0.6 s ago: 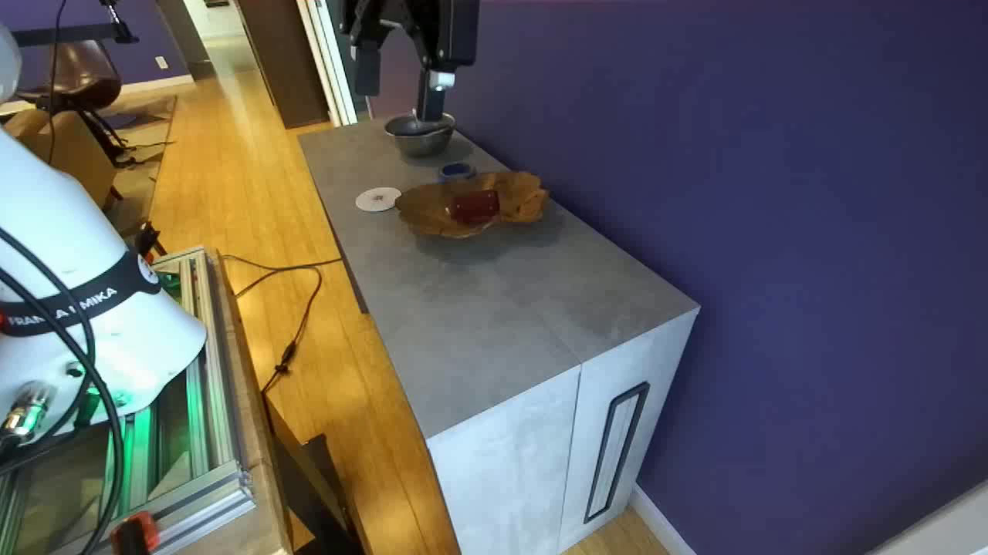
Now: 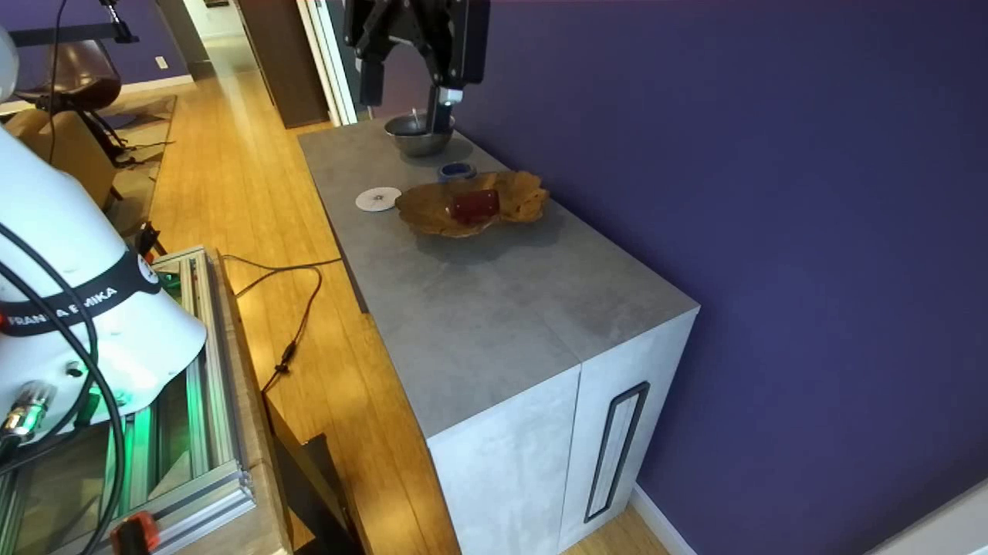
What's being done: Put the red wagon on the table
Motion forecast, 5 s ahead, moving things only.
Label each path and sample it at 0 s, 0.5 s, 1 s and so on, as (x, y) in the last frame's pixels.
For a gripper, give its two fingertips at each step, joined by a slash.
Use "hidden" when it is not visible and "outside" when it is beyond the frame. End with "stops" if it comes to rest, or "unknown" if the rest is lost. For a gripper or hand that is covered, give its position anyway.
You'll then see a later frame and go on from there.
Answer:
red toy wagon: (474, 205) (474, 205) (474, 205) (474, 205) (474, 205) (474, 205) (474, 205) (474, 205) (475, 204) (484, 185) (514, 167)
gripper: (437, 130)/(376, 106) (507, 149)/(453, 130) (516, 150)/(464, 132) (493, 168)/(452, 140) (425, 186)/(406, 145) (435, 176)/(422, 135) (469, 191)/(464, 151) (475, 200)/(473, 178) (477, 204)/(476, 194) (483, 181)/(482, 176) (526, 143)/(523, 139)

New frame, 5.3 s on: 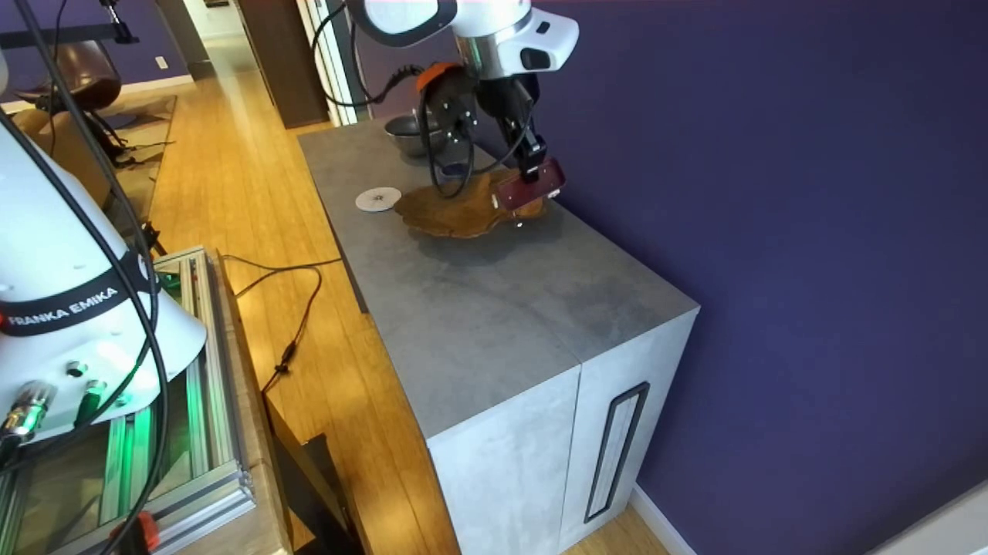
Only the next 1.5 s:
red toy wagon: (528, 188) (531, 232) (547, 283) (535, 287)
gripper: (532, 179)/(529, 176) (533, 224)/(530, 221) (549, 283)/(545, 280) (537, 278)/(533, 277)

